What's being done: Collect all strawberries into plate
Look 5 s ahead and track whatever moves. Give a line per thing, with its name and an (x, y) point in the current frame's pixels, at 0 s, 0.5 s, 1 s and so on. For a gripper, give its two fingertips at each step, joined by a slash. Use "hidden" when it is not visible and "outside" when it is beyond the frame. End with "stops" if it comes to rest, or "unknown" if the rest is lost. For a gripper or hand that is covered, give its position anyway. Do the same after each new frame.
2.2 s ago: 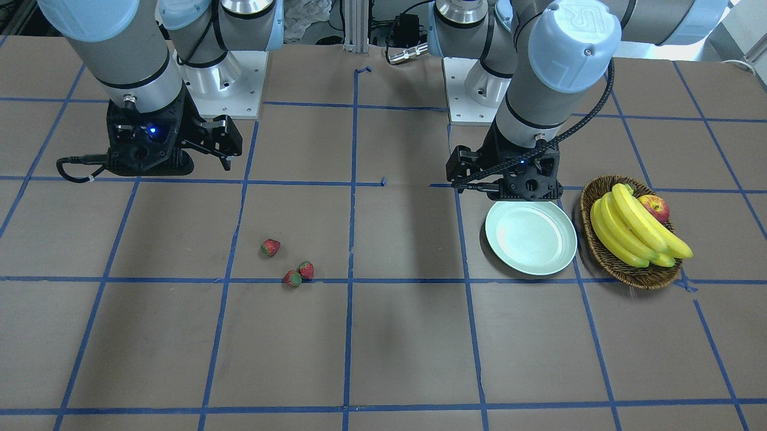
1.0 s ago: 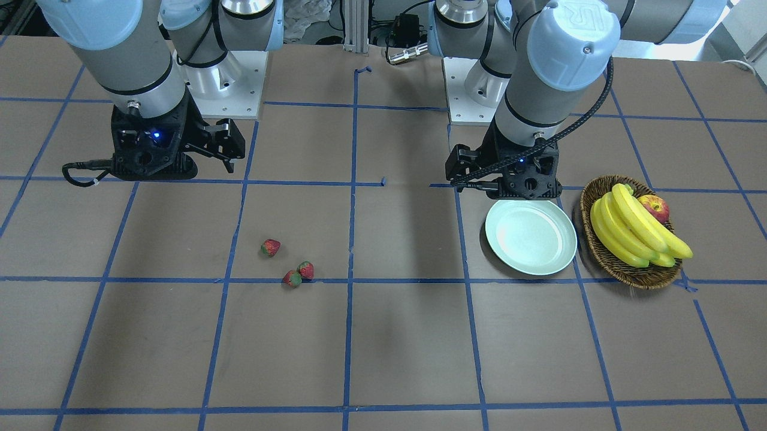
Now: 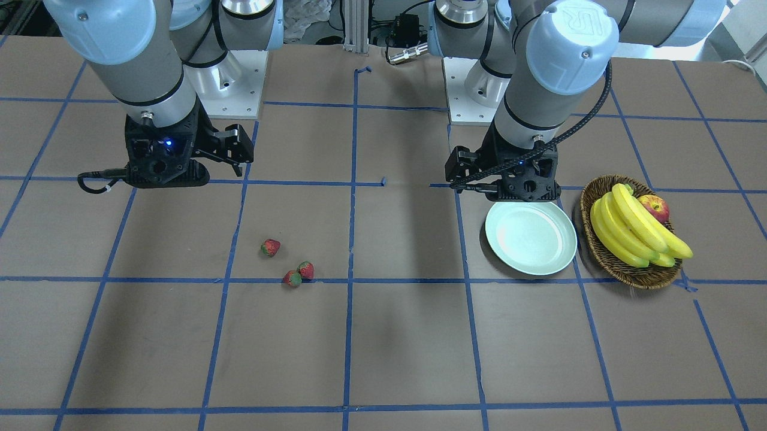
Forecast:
robot's left gripper: (512, 190)/(460, 189) (510, 190)/(459, 190) (507, 189)/(457, 189) (507, 189)/(456, 189) (507, 189)/(456, 189) (507, 189)/(457, 189) (508, 189)/(457, 189) (510, 190)/(459, 189) (530, 201)/(479, 202) (544, 218)/(493, 221) (542, 221)/(492, 224)
robot's right gripper: (239, 173)/(181, 175) (273, 198)/(221, 204) (286, 228)/(240, 234) (290, 234)/(247, 240) (291, 238)/(251, 245) (287, 241)/(257, 247) (280, 245)/(263, 248) (281, 251)/(263, 255) (329, 241)/(312, 244) (374, 236)/(358, 240) (382, 235)/(366, 240)

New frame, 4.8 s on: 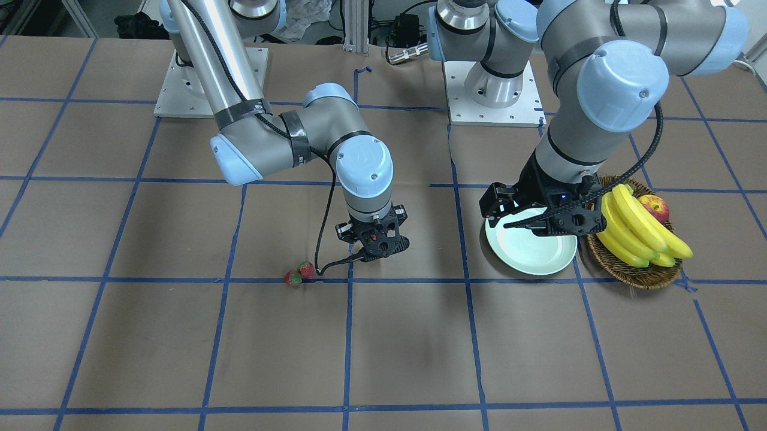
robot's right gripper: (381, 236)/(366, 241) (386, 232)/(362, 240) (383, 225)/(341, 236) (332, 248)/(284, 251) (303, 271)/(258, 259) (294, 282)/(259, 258) (296, 288)/(264, 260) (300, 293)/(269, 265) (299, 292)/(274, 269) (295, 291)/(284, 282) (297, 296)/(286, 287)

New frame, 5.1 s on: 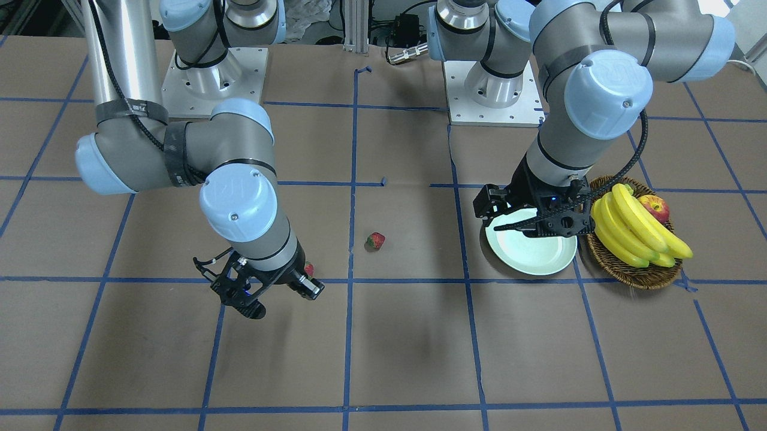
robot's right gripper: (308, 292)/(296, 283) (358, 272)/(344, 266) (394, 264)/(381, 260) (410, 257)/(397, 254) (416, 253)/(395, 249) (425, 243)/(385, 235) (380, 241)/(334, 239) (322, 249)/(275, 257) (322, 269)/(277, 279) (318, 263)/(279, 274) (310, 263)/(288, 269)

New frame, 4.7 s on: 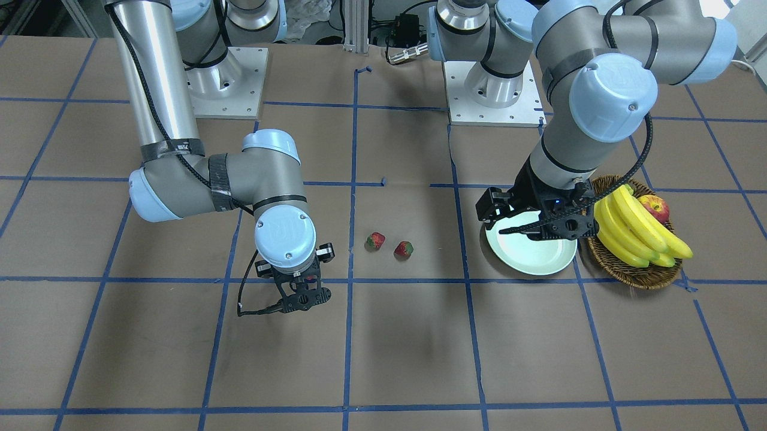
red strawberry: hidden hidden hidden (315, 275) hidden hidden (425, 226) (425, 232) (424, 239) (425, 244) (425, 248)
robot's left gripper: (538, 222)/(489, 226) (539, 222)/(489, 226) (539, 222)/(490, 225) (546, 223)/(496, 227) (577, 229)/(528, 234) (582, 231)/(534, 236) (580, 232)/(532, 237) stops
robot's right gripper: (315, 263)/(282, 271) (306, 265)/(293, 268) (308, 272)/(293, 275) (331, 265)/(316, 267) (389, 239)/(374, 241) (425, 224)/(411, 227) (434, 220)/(420, 223) (432, 224)/(419, 226) (431, 229)/(418, 231) (435, 228)/(408, 233) (439, 216)/(395, 223)

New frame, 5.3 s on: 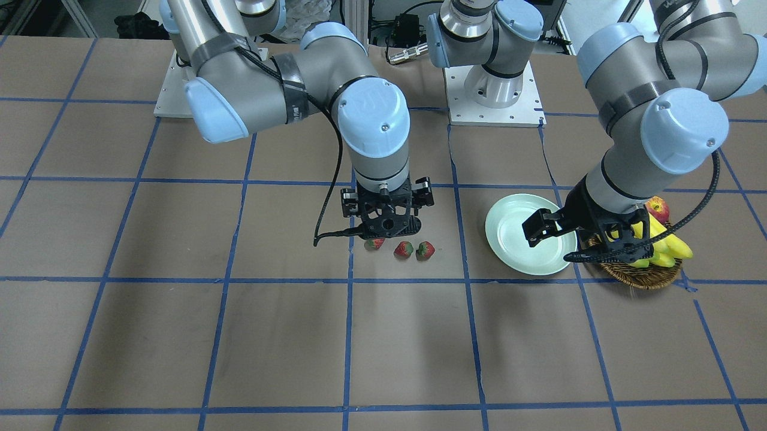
robot's left gripper: (578, 237)/(531, 243) (579, 237)/(531, 243) (565, 235)/(519, 245) (523, 233)/(477, 243) (479, 246)/(436, 254) (461, 249)/(421, 259) (444, 244)/(411, 266) (437, 242)/(407, 265) (441, 235)/(413, 255) (441, 235)/(416, 253) (435, 238)/(423, 246)
robot's right gripper: (415, 213)/(369, 219) (392, 214)/(343, 221) (351, 219)/(298, 223) (273, 215)/(214, 215) (242, 211)/(181, 209) (234, 208)/(175, 205) stops

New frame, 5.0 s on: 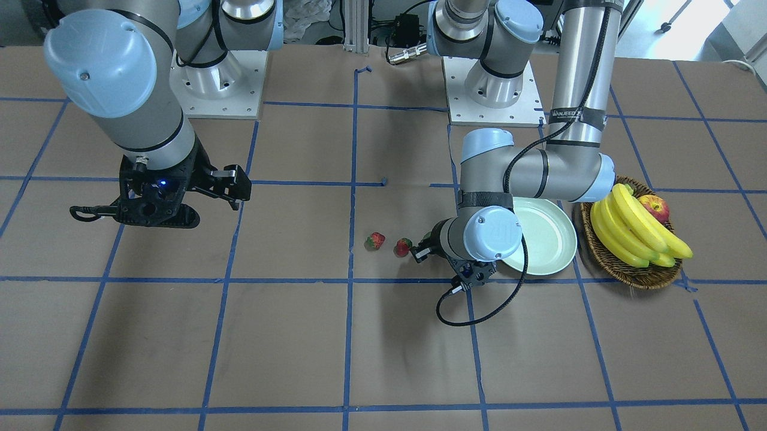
robot's left gripper: (435, 238)/(422, 246) (455, 238)/(442, 244) (527, 236)/(512, 239) (554, 228)/(536, 229) (562, 225)/(520, 226) (519, 237)/(476, 240) (461, 242)/(419, 239) (430, 240)/(393, 234) (421, 247)/(391, 241) (413, 249)/(400, 246) (448, 242)/(433, 239)

